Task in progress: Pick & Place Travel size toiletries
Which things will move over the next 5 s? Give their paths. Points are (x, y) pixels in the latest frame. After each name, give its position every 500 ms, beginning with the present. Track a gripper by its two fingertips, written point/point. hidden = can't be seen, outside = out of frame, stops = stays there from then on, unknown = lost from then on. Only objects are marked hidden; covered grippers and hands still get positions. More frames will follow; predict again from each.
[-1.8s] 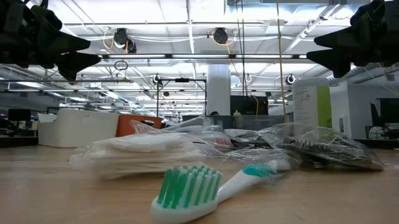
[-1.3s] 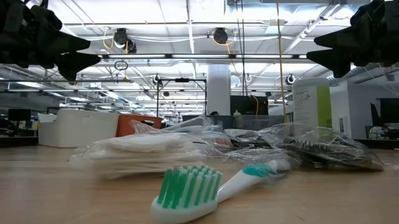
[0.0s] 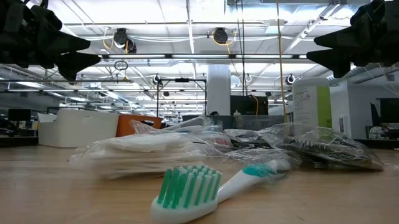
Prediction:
round black brush in plastic wrap: (251, 141) (251, 141) (251, 141) (251, 141) (251, 141) (251, 141) (251, 141) (251, 141) (250, 137) (249, 114) (248, 81)
robot's right gripper: (314, 59)/(307, 69) (314, 58)/(307, 69) (310, 45)/(306, 63) (306, 53)/(305, 70) (306, 50)/(297, 63) (313, 121)/(298, 115) (308, 150)/(292, 134) (306, 150)/(298, 143) (302, 146)/(302, 146) (283, 103)/(283, 103) (270, 59)/(270, 59)

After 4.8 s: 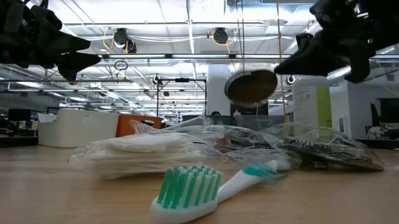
round black brush in plastic wrap: (251, 87) (243, 73) (244, 74) (241, 65) (237, 46) (233, 43) (230, 45) (228, 45) (226, 44) (227, 40) (222, 39)
robot's left gripper: (101, 59)/(92, 46) (101, 59)/(92, 46) (101, 59)/(92, 46) (101, 59)/(92, 46) (101, 59)/(92, 46) (106, 58)/(102, 44) (164, 47)/(164, 42) (206, 46)/(209, 46) (195, 43)/(196, 44) (212, 50)/(219, 54) (215, 47)/(216, 47)
robot's right gripper: (274, 69)/(274, 69) (266, 59)/(266, 59) (266, 60)/(266, 60) (264, 47)/(264, 47) (260, 36)/(260, 36) (258, 29)/(258, 29) (247, 37)/(247, 37) (247, 35)/(247, 35) stops

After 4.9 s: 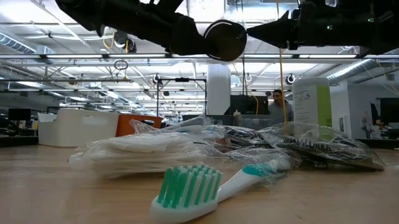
round black brush in plastic wrap: (225, 40) (211, 33) (140, 58) hidden hidden hidden hidden hidden hidden hidden hidden
round black brush in plastic wrap: (244, 139) (244, 139) (244, 139) (244, 139) (244, 139) (244, 139) (244, 139) (243, 139) (242, 138) (242, 137) (233, 96)
robot's left gripper: (214, 47)/(217, 48) (203, 39)/(204, 39) (135, 61)/(136, 61) (123, 102)/(126, 102) (116, 108)/(126, 110) (108, 100)/(124, 105) (153, 77)/(161, 67) (154, 75)/(162, 65) (153, 76)/(161, 67) stops
robot's right gripper: (247, 33)/(247, 33) (249, 40)/(249, 41) (254, 35)/(258, 42) (255, 35)/(258, 42) (254, 36)/(258, 44) (254, 41)/(258, 48) (265, 89)/(264, 102) (265, 113)/(264, 134) (247, 119)/(243, 141) (248, 125)/(245, 138) (245, 104)/(244, 106)

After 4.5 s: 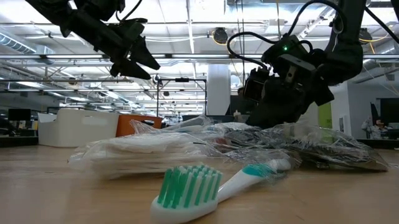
round black brush in plastic wrap: (242, 137) (233, 96) (223, 56) (221, 48) (221, 43) (221, 43) (214, 44) (205, 46) (197, 48) (166, 63) (136, 78)
robot's left gripper: (152, 79)/(160, 69) (152, 79)/(160, 69) (154, 81)/(162, 72) (186, 67)/(191, 57) (202, 56)/(208, 45) (212, 51)/(219, 40) (214, 47)/(219, 40) (216, 43)/(216, 42) (193, 47)/(194, 46) (150, 61)/(151, 61) (127, 80)/(128, 79)
robot's right gripper: (248, 125)/(245, 138) (245, 104)/(244, 106) (230, 44)/(229, 45) (229, 37)/(229, 38) (229, 33)/(229, 33) (229, 33)/(229, 33) (229, 33)/(229, 34) (229, 36)/(229, 37) (241, 36)/(244, 43) (246, 35)/(247, 42) (245, 34)/(247, 41)

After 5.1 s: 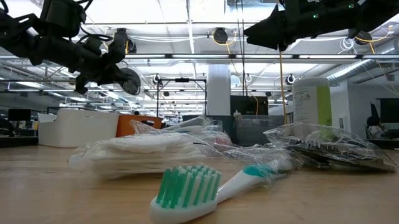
round black brush in plastic wrap: (130, 82) (130, 90) (130, 94) (127, 99) hidden hidden hidden hidden hidden hidden hidden
robot's left gripper: (128, 79)/(128, 79) (129, 88)/(129, 88) (129, 93)/(131, 92) (126, 95)/(133, 90) (123, 96)/(135, 89) (136, 85)/(146, 74) (156, 54)/(158, 42) (160, 60)/(160, 53) (139, 55)/(135, 45) (133, 64)/(129, 52) (133, 64)/(129, 52)
robot's right gripper: (245, 34)/(247, 41) (245, 34)/(247, 41) (245, 34)/(247, 41) (246, 35)/(247, 42) (246, 35)/(247, 42) (246, 35)/(247, 42) (246, 36)/(247, 43) (247, 41)/(248, 49) (248, 36)/(248, 44) (258, 23)/(250, 34) (294, 51)/(271, 63)

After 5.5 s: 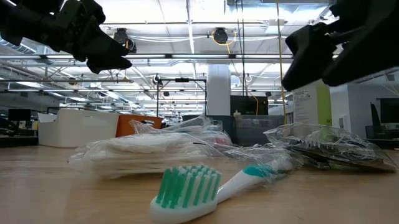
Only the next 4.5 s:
round black brush in plastic wrap: (339, 152) (339, 154) (346, 158) (353, 139) (346, 87) (301, 26) (276, 3) (272, 2) (269, 1) (266, 0)
robot's left gripper: (133, 64)/(130, 52) (133, 64)/(129, 52) (133, 64)/(129, 53) (133, 64)/(129, 53) (133, 64)/(129, 53) (133, 63)/(130, 51) (140, 38)/(138, 21) (173, 29)/(171, 9) (241, 1)/outside outside
robot's right gripper: (318, 77)/(283, 85) (341, 134)/(306, 125) (357, 176)/(331, 161) (359, 161)/(350, 158) (356, 14)/(355, 14) outside outside outside outside outside

